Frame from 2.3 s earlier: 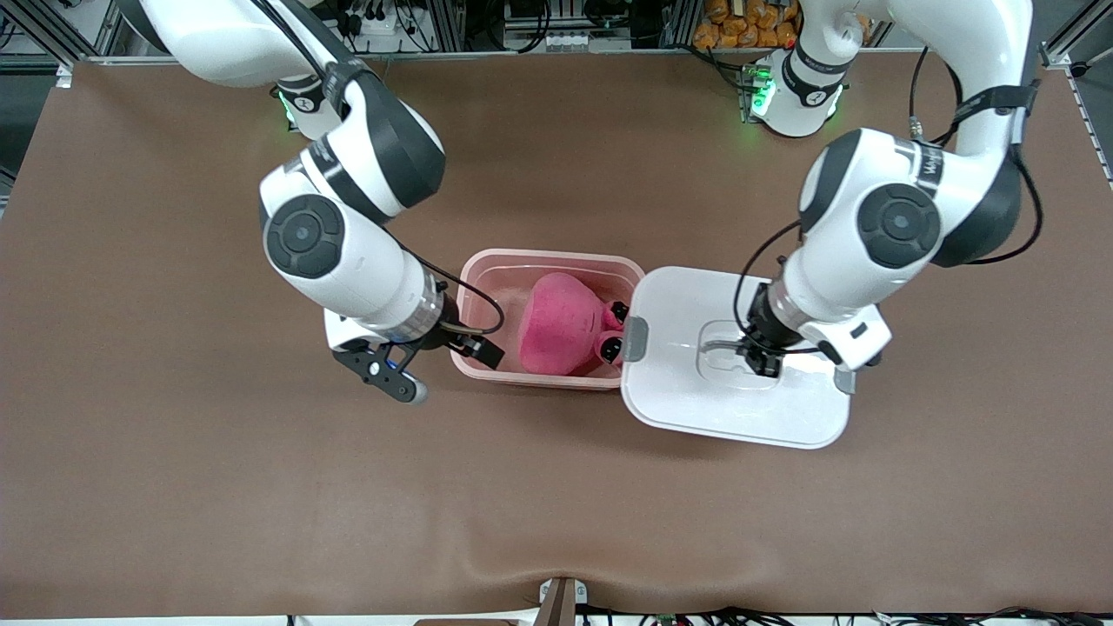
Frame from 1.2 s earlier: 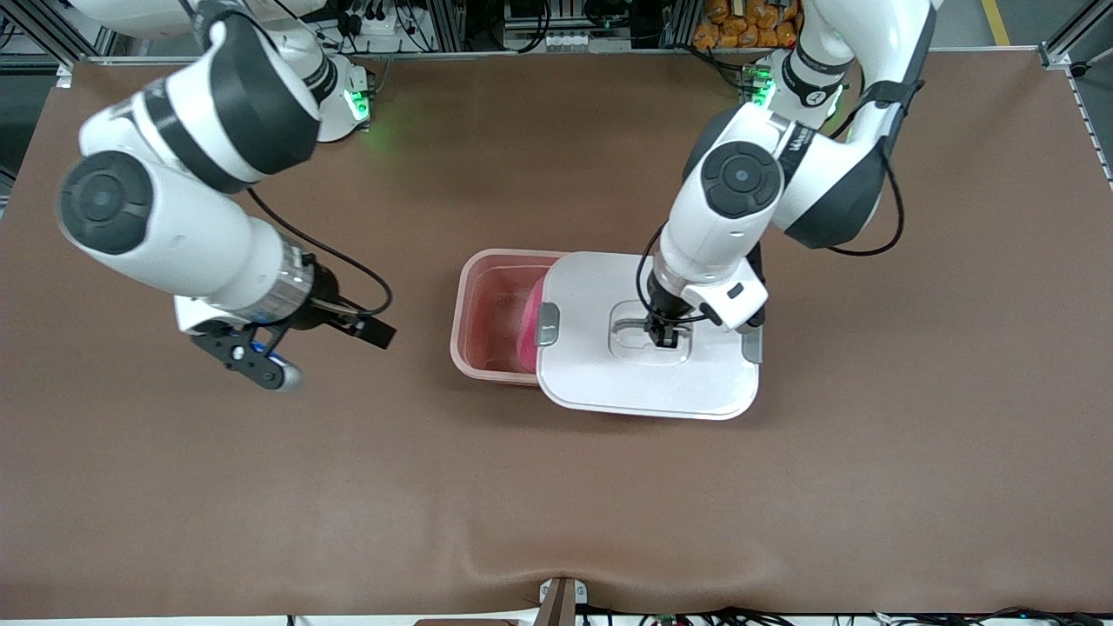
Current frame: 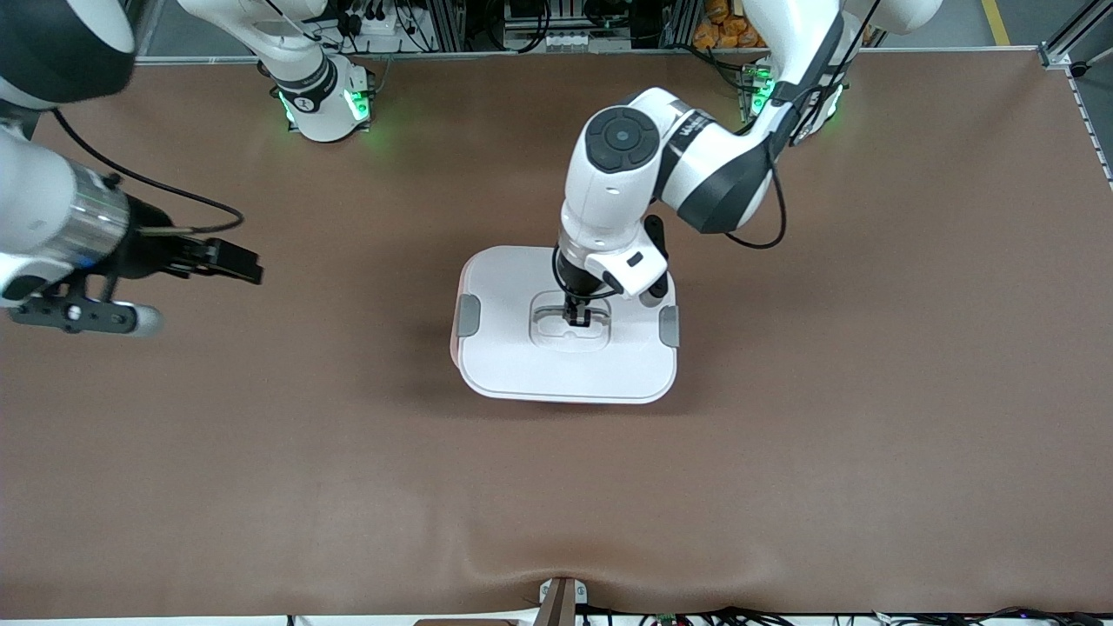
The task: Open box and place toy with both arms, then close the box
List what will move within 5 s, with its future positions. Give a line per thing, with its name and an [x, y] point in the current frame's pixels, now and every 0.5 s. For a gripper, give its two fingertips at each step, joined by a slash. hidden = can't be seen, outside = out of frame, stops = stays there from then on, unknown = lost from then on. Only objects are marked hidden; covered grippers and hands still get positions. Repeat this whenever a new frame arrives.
white box lid with grey handle: [567, 325] [555, 322] [543, 317] stops
robot's left gripper: [572, 310]/[572, 306] [556, 310]/[556, 307] [542, 301]/[543, 297] stops
robot's right gripper: [191, 270]/[257, 276] [107, 251]/[180, 250] [44, 237]/[120, 237] [43, 213]/[118, 214] [50, 198]/[124, 199] [53, 197]/[127, 197] [39, 200]/[116, 199] stops

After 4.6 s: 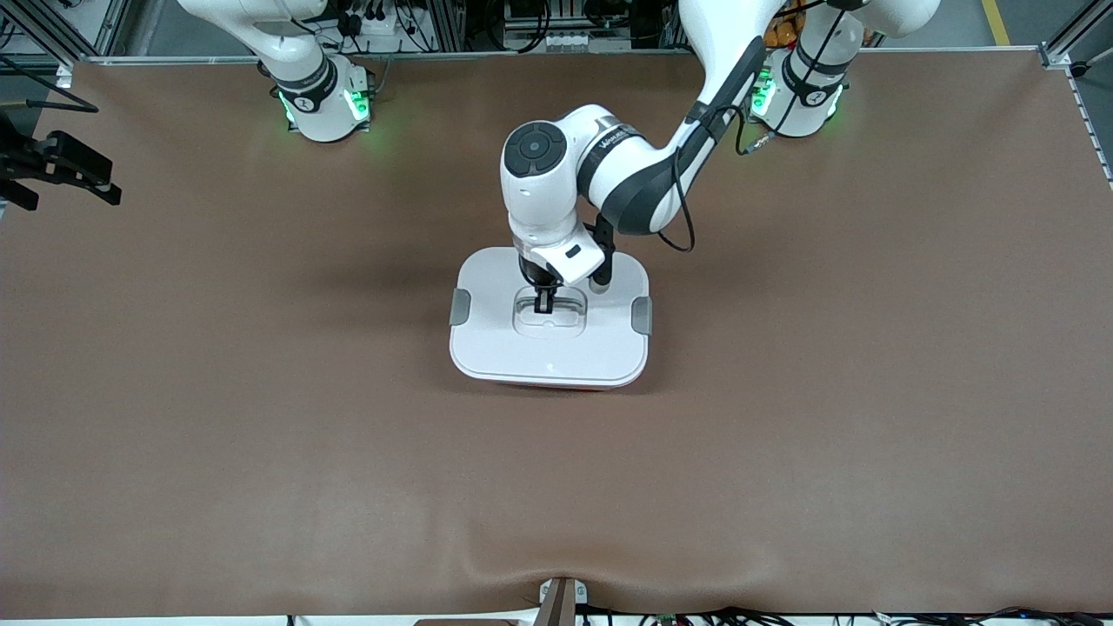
robot's left gripper: [548, 299]/[549, 296] [549, 299]/[549, 296] [549, 299]/[549, 296] [551, 301]/[552, 293] [552, 319]/[554, 278] [559, 319]/[560, 271] [579, 321]/[581, 270] [617, 297]/[638, 245] [718, 271]/[767, 227] [861, 260]/[928, 228] [962, 232]/[1043, 214]

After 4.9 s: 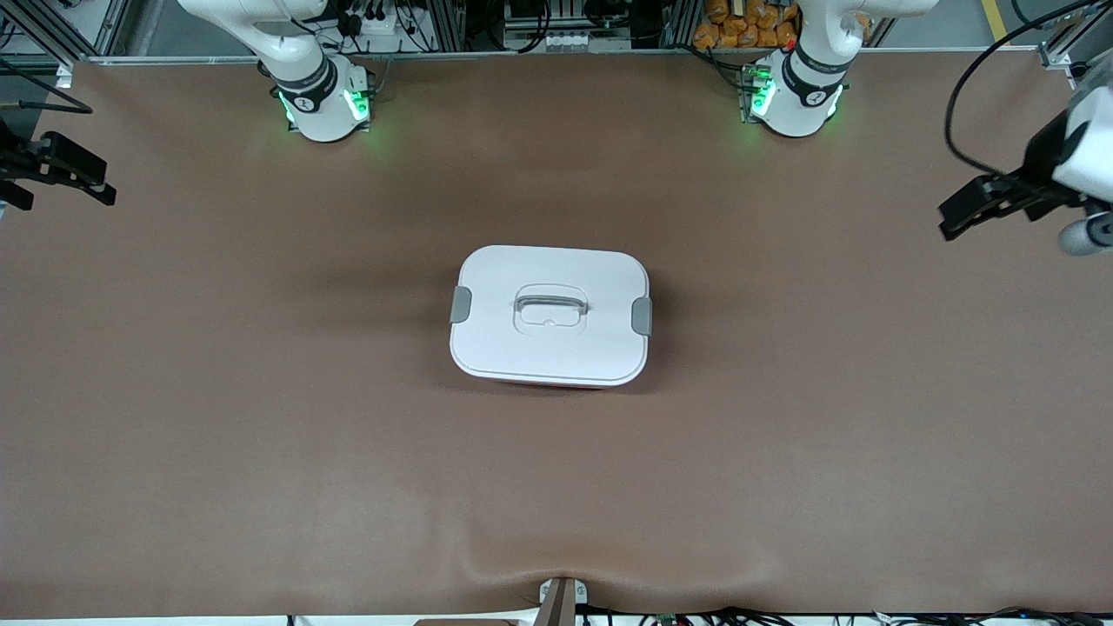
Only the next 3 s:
robot's left gripper: [955, 239]/[1035, 220] [943, 195]/[1023, 183] [932, 167]/[1011, 155] [934, 161]/[1014, 150] [928, 163]/[1006, 152] [927, 162]/[1005, 152] [940, 160]/[1019, 148]

